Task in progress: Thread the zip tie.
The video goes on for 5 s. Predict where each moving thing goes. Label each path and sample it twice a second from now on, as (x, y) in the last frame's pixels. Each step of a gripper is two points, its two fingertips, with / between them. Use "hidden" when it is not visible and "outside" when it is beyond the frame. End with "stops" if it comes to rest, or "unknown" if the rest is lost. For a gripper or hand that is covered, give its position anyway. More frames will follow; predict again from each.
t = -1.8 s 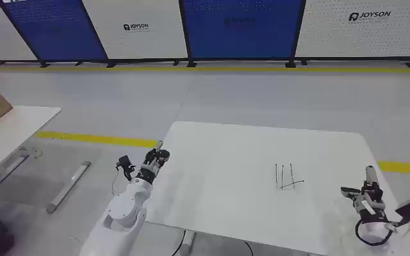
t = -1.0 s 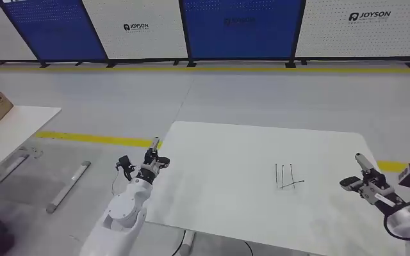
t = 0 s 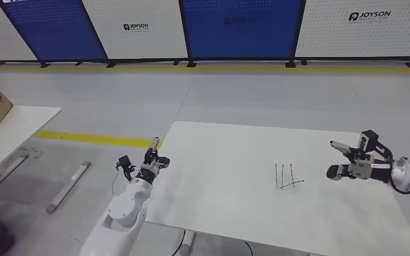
robot's right gripper: (332, 142)/(326, 173) (324, 152)/(316, 181) (315, 167)/(316, 184) (311, 171)/(314, 186) (301, 169)/(311, 186) (297, 171)/(308, 187) (295, 170)/(307, 186) (297, 174)/(304, 185) (298, 176)/(303, 185) (298, 177)/(303, 183) (300, 180)/(300, 180)

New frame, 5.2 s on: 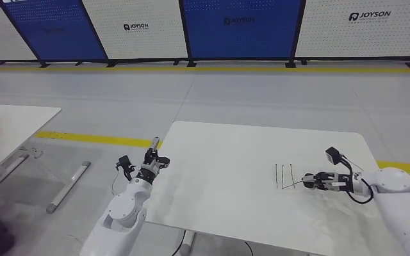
black zip tie: (294, 184) (298, 178) (296, 179) (276, 173) (263, 159) (255, 158) (243, 159) (239, 160) (233, 162) stops
robot's left gripper: (165, 158)/(157, 136) (165, 158)/(157, 136) (165, 158)/(157, 136) (165, 158)/(157, 136) (183, 156)/(177, 135) (201, 165)/(198, 142) (222, 179)/(223, 156) (228, 178)/(226, 155) (231, 176)/(228, 152) (236, 173)/(229, 149) (234, 170)/(229, 148)
robot's right gripper: (302, 180)/(302, 180) (310, 173)/(310, 173) (303, 179)/(303, 179) (283, 167)/(283, 167) (276, 156)/(276, 156) (268, 155)/(268, 155) (251, 157)/(251, 157) (248, 159)/(248, 159) (243, 161)/(243, 161) stops

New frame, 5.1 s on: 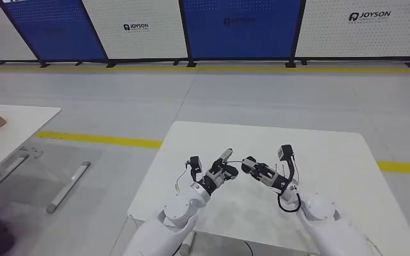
robot's left gripper: (234, 169)/(230, 148) (236, 160)/(235, 153) (236, 159)/(236, 156) (235, 161)/(234, 155) (234, 157)/(234, 157) (235, 165)/(233, 153) (235, 158)/(234, 157) (235, 158)/(235, 157) (231, 156)/(231, 156) (231, 157)/(231, 157) (228, 158)/(228, 158)
robot's right gripper: (242, 160)/(242, 160) (242, 160)/(242, 160) (242, 160)/(242, 160) (242, 160)/(242, 160) (242, 160)/(242, 160) (242, 160)/(242, 160) (242, 160)/(242, 160) (241, 161)/(241, 161) (249, 157)/(248, 168) (256, 158)/(255, 172) (261, 163)/(274, 173)

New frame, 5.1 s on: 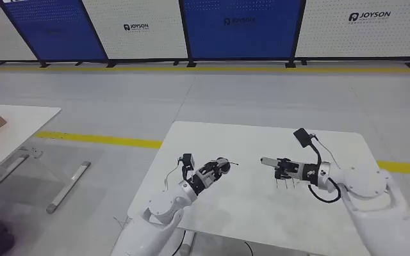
black zip tie: (225, 162) (225, 162) (223, 153) (219, 146) (216, 145) (217, 150) (221, 158) (222, 162) (223, 164) (224, 167) (224, 168)
robot's left gripper: (228, 158)/(228, 158) (228, 158)/(228, 158) (225, 149)/(225, 149) (222, 137)/(221, 137) (221, 138)/(221, 138) (216, 142)/(216, 142) (225, 152)/(225, 152) (228, 166)/(228, 166) stops
robot's right gripper: (261, 160)/(274, 170) (261, 160)/(274, 170) (261, 160)/(274, 170) (261, 160)/(274, 170) (261, 160)/(274, 170) (261, 160)/(274, 170) (261, 160)/(274, 170) (261, 160)/(274, 170) (261, 160)/(274, 170) (261, 160)/(274, 170) (270, 162)/(298, 164)

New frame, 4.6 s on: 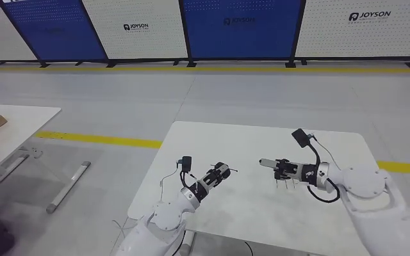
robot's right gripper: (260, 162)/(274, 171) (269, 165)/(298, 163) (267, 168)/(296, 164) (266, 175)/(293, 171) (266, 176)/(291, 171) (274, 168)/(304, 167) (272, 174)/(302, 173) (269, 171)/(302, 169) (266, 176)/(297, 172) (267, 173)/(296, 172) (275, 174)/(294, 175)

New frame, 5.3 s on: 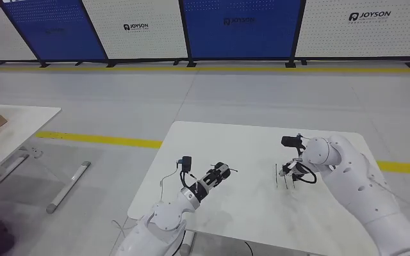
black zip tie: (284, 177) (284, 177) (284, 177) (284, 177) (284, 177) (285, 176) (288, 176) (292, 175) (293, 172) (289, 164) (285, 157)
robot's right gripper: (278, 174)/(293, 176) (277, 175)/(292, 177) (277, 176)/(290, 177) (278, 176)/(288, 177) (283, 177)/(283, 177) (282, 176)/(282, 176) (279, 174)/(280, 174) (292, 175)/(292, 175) (293, 175)/(293, 175) (286, 159)/(287, 159) (282, 156)/(282, 156)

